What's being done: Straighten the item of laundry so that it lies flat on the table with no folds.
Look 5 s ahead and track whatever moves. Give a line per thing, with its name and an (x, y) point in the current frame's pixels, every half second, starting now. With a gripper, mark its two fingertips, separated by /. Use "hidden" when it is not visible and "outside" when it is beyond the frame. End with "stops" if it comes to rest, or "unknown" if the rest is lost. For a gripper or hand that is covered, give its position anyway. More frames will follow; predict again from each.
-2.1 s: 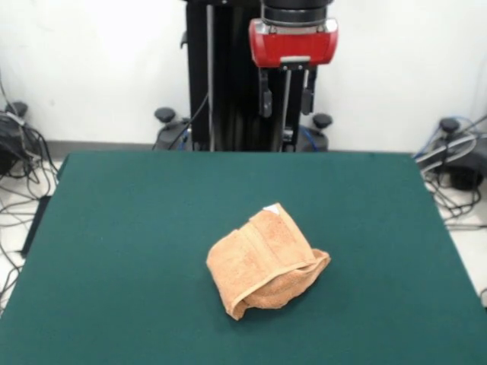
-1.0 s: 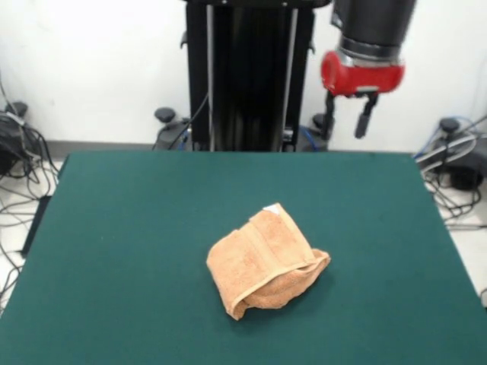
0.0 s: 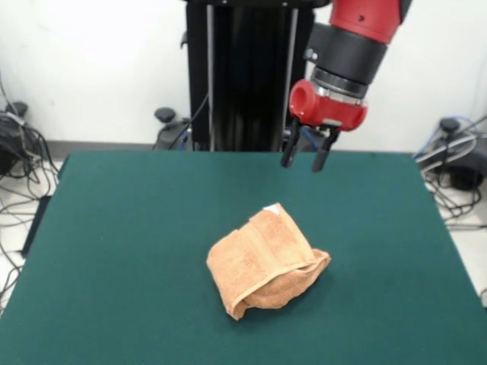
gripper: (315, 169)/(294, 167) (323, 173)/(302, 166) (311, 188)/(291, 180) (309, 201)/(291, 194) (310, 210)/(292, 202) (311, 214)/(296, 203) (298, 216)/(283, 205) (265, 222)/(250, 210) (260, 228)/(245, 217) (268, 244)/(252, 234) (271, 246)/(254, 237)

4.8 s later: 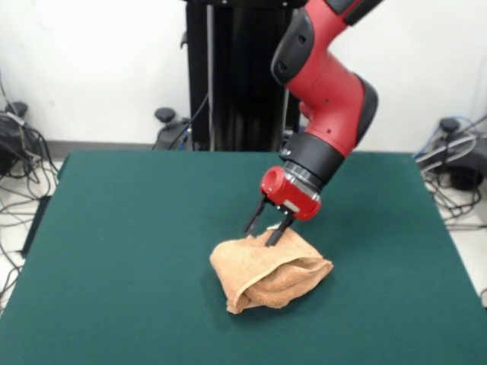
gripper: (268, 246)/(252, 236) (276, 245)/(260, 235) (299, 242)/(281, 232) (316, 245)/(299, 235) (315, 246)/(298, 237) (312, 246)/(294, 236) (314, 244)/(296, 234) (316, 235)/(298, 222) (309, 229)/(291, 215) (285, 229)/(269, 215) (277, 230)/(261, 216)

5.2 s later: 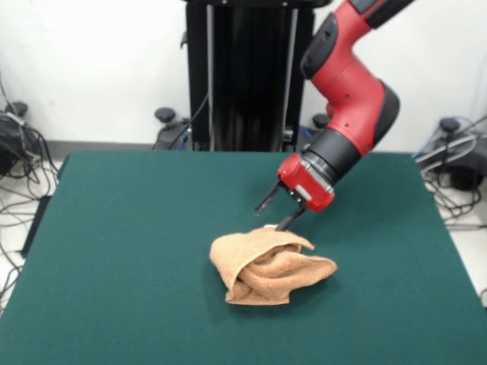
orange towel: (267, 266) (268, 266) (269, 266) (269, 265) (269, 265) (269, 264) (268, 263) (268, 262) (269, 259) (272, 258) (281, 252)
gripper: (277, 230)/(262, 216) (278, 231)/(263, 216) (289, 231)/(273, 216) (299, 231)/(283, 216) (294, 232)/(278, 216) (283, 231)/(267, 214) (273, 229)/(258, 213) (270, 228)/(256, 210) (267, 217)/(267, 217) (273, 221)/(273, 221) (296, 208)/(296, 208)

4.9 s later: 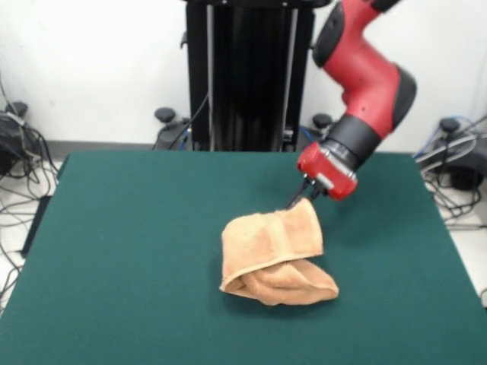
orange towel: (279, 255) (291, 239) (269, 186) (268, 139) (276, 139) (346, 149) (412, 141) (404, 142) (341, 160) (288, 186) (289, 181)
gripper: (294, 214)/(294, 214) (293, 171)/(293, 171) (256, 106)/(256, 106) (276, 54)/(276, 54) (293, 55)/(293, 55) (348, 71)/(348, 71) (432, 57)/(432, 57) (426, 54)/(426, 54) (338, 82)/(338, 82) (260, 120)/(260, 120) (282, 112)/(282, 112)

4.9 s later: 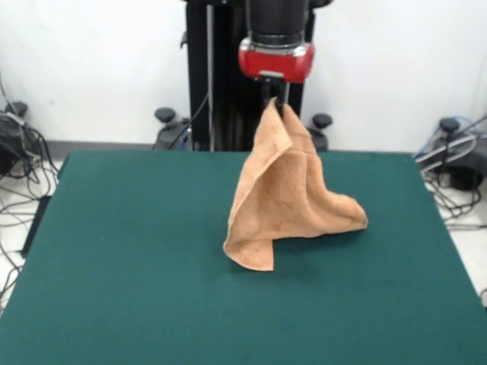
orange towel: (288, 189) (295, 146) (273, 115) (266, 119) (259, 111) (221, 136) (232, 142) (240, 133) (243, 100) (235, 96) (225, 131)
gripper: (276, 118)/(276, 118) (298, 57)/(298, 57) (276, 23)/(276, 23) (260, 22)/(260, 22) (255, 25)/(255, 25) (219, 44)/(219, 44) (229, 58)/(229, 58) (234, 42)/(234, 42) (234, 11)/(234, 11) (221, 15)/(221, 15) (203, 100)/(203, 100)

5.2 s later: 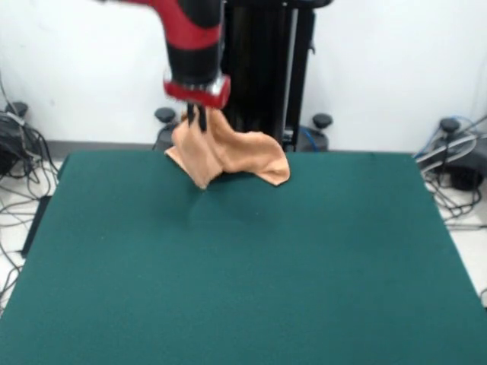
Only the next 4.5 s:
orange towel: (223, 151) (226, 166) (222, 179) (209, 210) (199, 229) (197, 232) (191, 221) (176, 213) (168, 209) (177, 194)
gripper: (199, 134)/(199, 134) (215, 177)/(215, 177) (218, 188)/(218, 188) (192, 200)/(192, 200) (179, 200)/(179, 200) (192, 207)/(192, 207) (165, 182)/(165, 182) (121, 163)/(121, 163) (114, 163)/(114, 163) (171, 105)/(171, 105)

